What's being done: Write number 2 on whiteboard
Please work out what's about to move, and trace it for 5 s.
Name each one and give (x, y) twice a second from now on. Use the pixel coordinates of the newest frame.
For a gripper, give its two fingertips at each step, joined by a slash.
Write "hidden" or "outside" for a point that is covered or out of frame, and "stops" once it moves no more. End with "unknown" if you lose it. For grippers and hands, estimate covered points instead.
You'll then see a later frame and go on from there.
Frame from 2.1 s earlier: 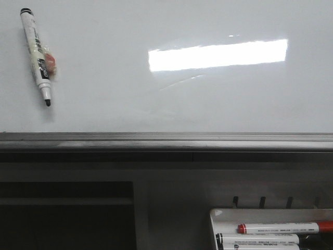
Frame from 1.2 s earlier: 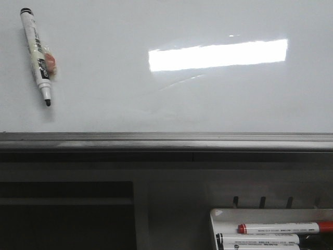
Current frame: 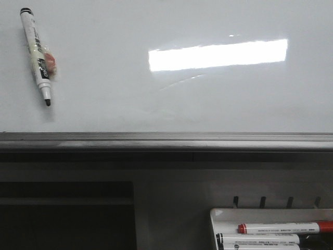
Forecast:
black whiteboard marker with taped red magnet: (38, 56) (38, 56) (38, 56) (38, 56) (38, 56) (38, 56) (38, 56) (50, 45) (72, 30) (89, 33) (89, 49)
left gripper: outside outside outside outside outside (12, 42)/(0, 65) (66, 66)/(25, 86) (69, 78)/(55, 78) (82, 73)/(68, 74) (80, 87)/(68, 78) (70, 103)/(60, 87)
right gripper: outside outside outside outside outside outside outside outside outside (219, 6)/(234, 3) (179, 19)/(198, 15)

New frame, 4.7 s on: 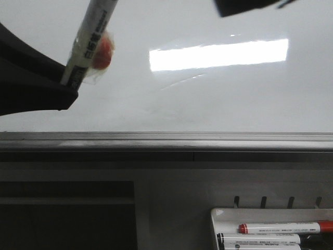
black whiteboard marker with taped red magnet: (92, 43) (86, 54) (81, 65) (78, 68) (84, 47) (126, 13) (163, 0) (198, 0) (168, 48) (207, 62) (188, 30)
left gripper: (74, 99)/(63, 83) (68, 105)/(58, 90) (62, 112)/(53, 96) (57, 115)/(49, 98) outside outside outside outside outside outside outside
right gripper: (219, 6)/(234, 3) (153, 28)/(175, 24) (87, 49)/(115, 45) (74, 55)/(93, 52) (89, 33)/(100, 32) outside outside outside (169, 56)/(174, 48) (220, 61)/(225, 52) (210, 25)/(214, 22)

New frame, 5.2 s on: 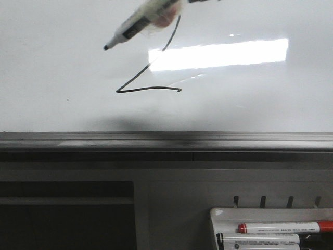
black whiteboard marker with taped red magnet: (159, 7) (91, 12) (71, 22) (72, 47) (71, 55) (63, 46) (55, 36) (60, 55) (63, 65) stops
left gripper: outside (60, 65)/(40, 34) (64, 71)/(40, 37) (59, 95)/(43, 60) (56, 92)/(43, 65) (52, 82)/(38, 65) (47, 73)/(34, 65) (61, 80)/(47, 76) (69, 84)/(55, 82) (69, 78)/(54, 78) (71, 56)/(45, 65)
right gripper: (186, 0)/(190, 0) (114, 0)/(117, 0) (94, 8)/(98, 4) (91, 33)/(98, 25) (91, 45)/(98, 35) outside outside outside outside outside outside

